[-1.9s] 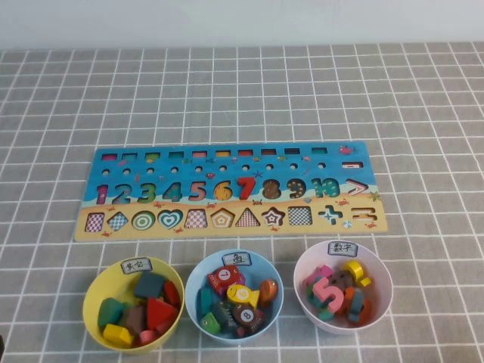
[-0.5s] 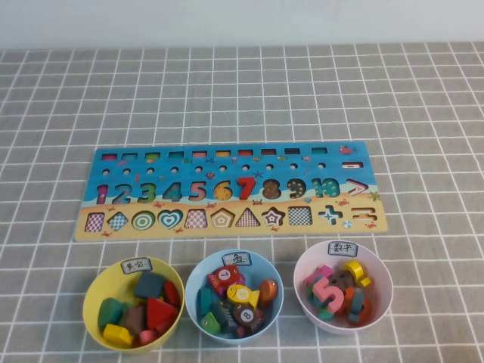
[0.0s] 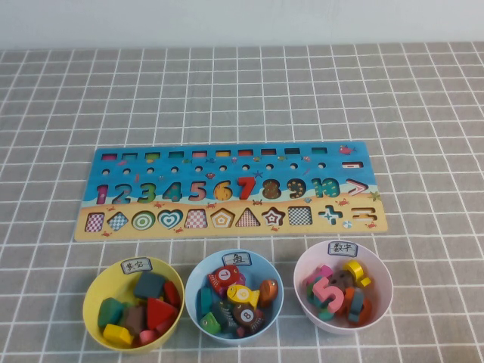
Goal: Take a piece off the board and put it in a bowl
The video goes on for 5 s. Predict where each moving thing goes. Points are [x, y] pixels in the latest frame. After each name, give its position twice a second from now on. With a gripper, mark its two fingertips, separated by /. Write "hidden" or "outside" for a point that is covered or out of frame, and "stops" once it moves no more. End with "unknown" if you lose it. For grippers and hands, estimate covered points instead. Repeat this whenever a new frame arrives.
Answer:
robot's left gripper: outside [35, 241]/[35, 241] [109, 192]/[109, 192] [182, 152]/[182, 152] [244, 176]/[244, 176] [242, 169]/[239, 193] [247, 158]/[245, 185] [247, 167]/[245, 194] [248, 166]/[247, 193] [248, 174]/[246, 199] [247, 179]/[245, 202]

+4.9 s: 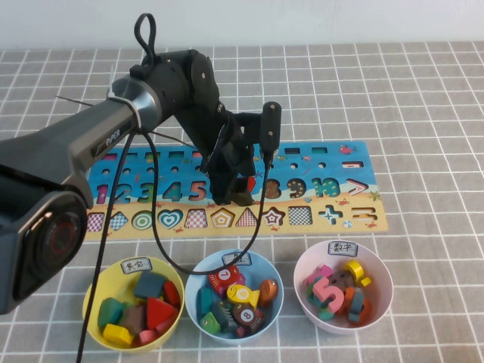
robot's left gripper: [247, 178]/[245, 202] [247, 179]/[245, 200] [247, 180]/[245, 201] [246, 182]/[245, 199] [243, 178]/[241, 195] [241, 165]/[241, 165] [240, 165]/[240, 176] [242, 172]/[241, 193] [242, 169]/[247, 191] [241, 165]/[266, 169] [231, 168]/[258, 175]

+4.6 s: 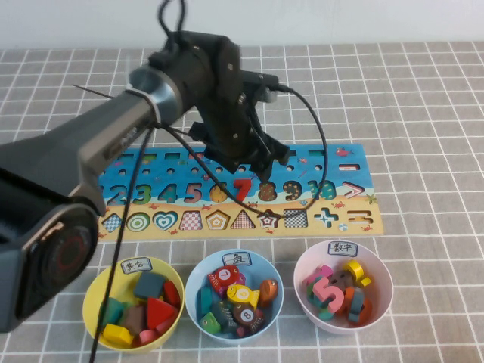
red number 7 piece: [242, 189] [242, 189] [242, 189] [242, 189] [242, 189] [243, 189] [248, 187] [257, 163] [278, 125] [271, 183] [265, 240]
robot's left gripper: [238, 170]/[264, 177] [230, 169]/[257, 175] [225, 181]/[251, 186] [227, 179]/[252, 184] [230, 181]/[255, 184] [233, 184]/[254, 186] [241, 183]/[255, 184] [250, 156]/[264, 159] [273, 113]/[287, 118] [286, 124]/[301, 131] [261, 224]/[276, 234]

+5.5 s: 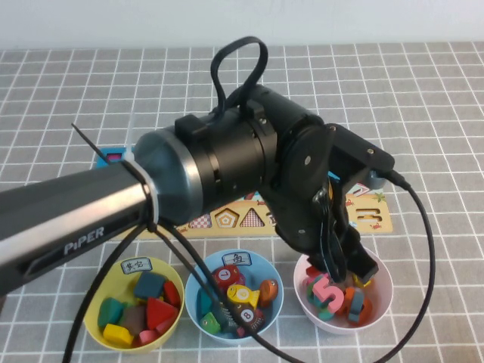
red number 7 piece: [319, 268] [318, 293] [318, 288] [318, 283] [318, 278] [318, 274] [319, 271] [316, 266] stops
robot's left gripper: [319, 250]/[334, 261] [320, 273]/[335, 284] [337, 267]/[351, 278] [342, 279]/[353, 293] [344, 279]/[355, 293] [340, 263]/[348, 278] [337, 258]/[348, 283] [333, 255]/[343, 269] [272, 295]/[272, 296] [199, 322]/[199, 322] [190, 324]/[190, 324]

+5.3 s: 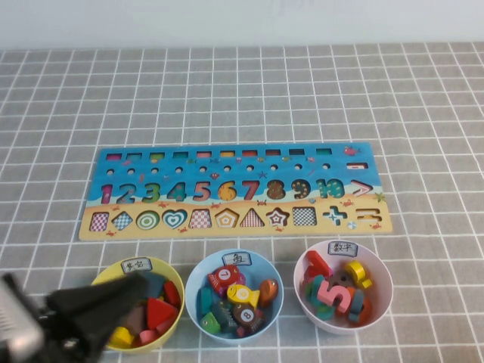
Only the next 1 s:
robot's left gripper: [145, 285]/[145, 285] outside outside

